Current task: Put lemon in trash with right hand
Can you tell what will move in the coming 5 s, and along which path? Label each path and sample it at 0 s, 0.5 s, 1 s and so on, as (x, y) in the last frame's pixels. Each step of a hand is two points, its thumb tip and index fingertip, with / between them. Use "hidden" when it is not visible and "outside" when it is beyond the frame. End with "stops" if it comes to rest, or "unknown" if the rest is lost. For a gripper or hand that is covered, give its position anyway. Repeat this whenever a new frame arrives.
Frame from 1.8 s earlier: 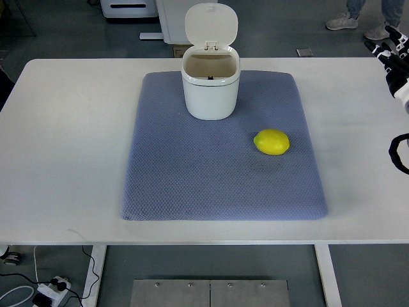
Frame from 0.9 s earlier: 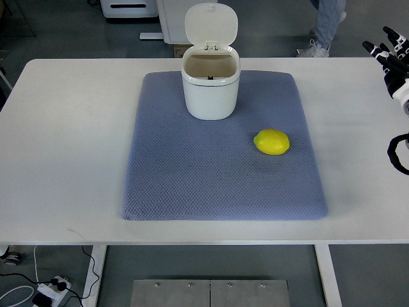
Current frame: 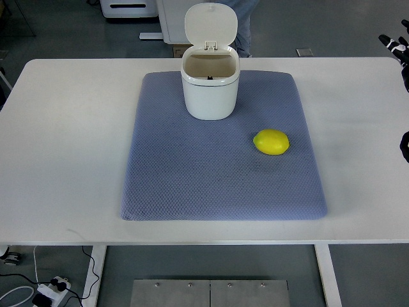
yellow lemon: (272, 142) (272, 142) (272, 142) (272, 142) (272, 142) (272, 142) (272, 142) (272, 142) (272, 138) (273, 134) (274, 129)
right robot hand: (380, 36)/(402, 21) (370, 37)/(390, 23) (346, 59)/(364, 38) (320, 92)/(331, 61) (301, 133)/(305, 97) (286, 155)/(287, 119) (275, 159)/(275, 123) (268, 160)/(268, 125) (268, 153)/(268, 122) (268, 146)/(268, 118) (268, 139)/(269, 114)

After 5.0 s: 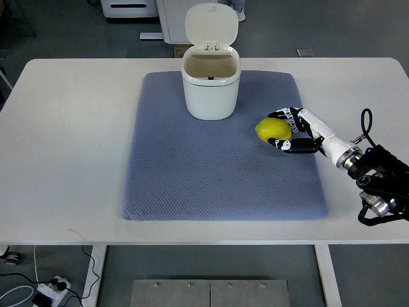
yellow lemon: (273, 130) (292, 99) (311, 68) (297, 46) (251, 41) (224, 46) (211, 49) (213, 63) hidden hidden hidden
right robot hand: (268, 140)/(268, 115) (286, 108)/(288, 83) (304, 76)/(307, 51) (290, 54)/(292, 29) (245, 50)/(245, 24) (219, 55)/(218, 28) (205, 58)/(205, 33) (207, 62)/(206, 36) (207, 67)/(206, 35) (211, 71)/(211, 35) (243, 75)/(243, 39)

